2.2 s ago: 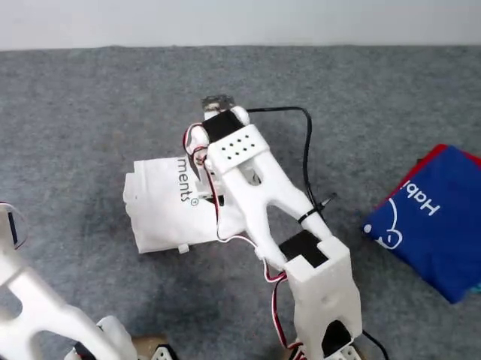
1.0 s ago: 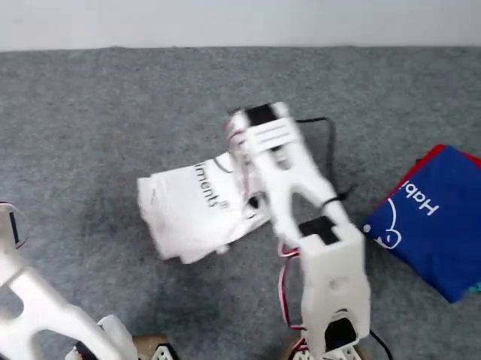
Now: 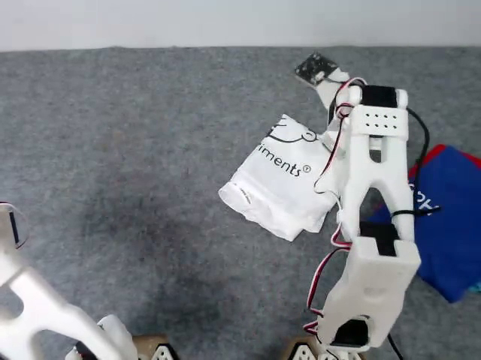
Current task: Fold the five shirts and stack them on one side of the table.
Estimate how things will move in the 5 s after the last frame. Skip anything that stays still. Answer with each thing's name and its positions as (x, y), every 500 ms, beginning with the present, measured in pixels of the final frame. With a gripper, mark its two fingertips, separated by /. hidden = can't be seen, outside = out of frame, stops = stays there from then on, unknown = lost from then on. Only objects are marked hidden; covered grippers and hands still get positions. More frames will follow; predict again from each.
folded white printed shirt: (290, 177) (290, 177) (290, 177) (290, 177) (288, 179) (286, 181) (286, 181) (286, 180) (291, 178) (315, 175) (377, 179)
right gripper: (335, 165)/(341, 160) (312, 180)/(318, 175) (296, 190)/(303, 184) (293, 193)/(300, 188) (292, 213)/(298, 206) (291, 195)/(301, 187) (291, 175)/(318, 176) (285, 175)/(324, 184) (293, 178)/(313, 187) (316, 164)/(328, 168) (384, 160)/(392, 164)

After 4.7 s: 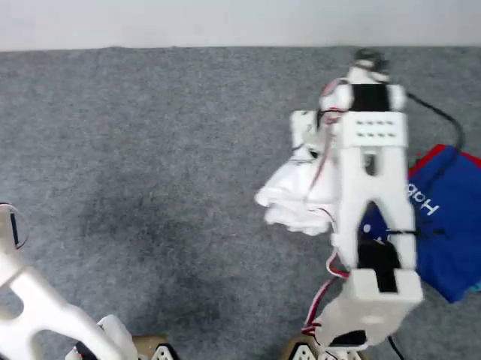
folded white printed shirt: (325, 174) (412, 182) (433, 213) (439, 216) stops
left gripper: outside outside outside outside outside outside (1, 200)/(18, 197) (25, 210)/(39, 207) (63, 229)/(73, 223) (116, 222)/(126, 218) (147, 224)/(156, 223)
right gripper: (325, 158)/(334, 160) (423, 161)/(431, 166) (456, 200)/(464, 205) (474, 201)/(479, 213) (435, 208)/(451, 222) (457, 203)/(471, 217) (467, 208)/(478, 219) (441, 209)/(451, 217) (391, 209)/(402, 212) (347, 232)/(358, 234) (326, 253)/(336, 254)

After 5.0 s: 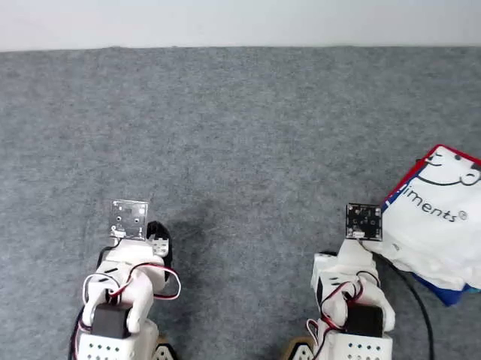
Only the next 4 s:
left gripper: (147, 224)/(156, 223) (149, 226)/(157, 224) (150, 245)/(159, 246) stops
right gripper: (326, 253)/(336, 254) (328, 260)/(337, 263) (329, 264)/(337, 268) (319, 265)/(329, 265) stops

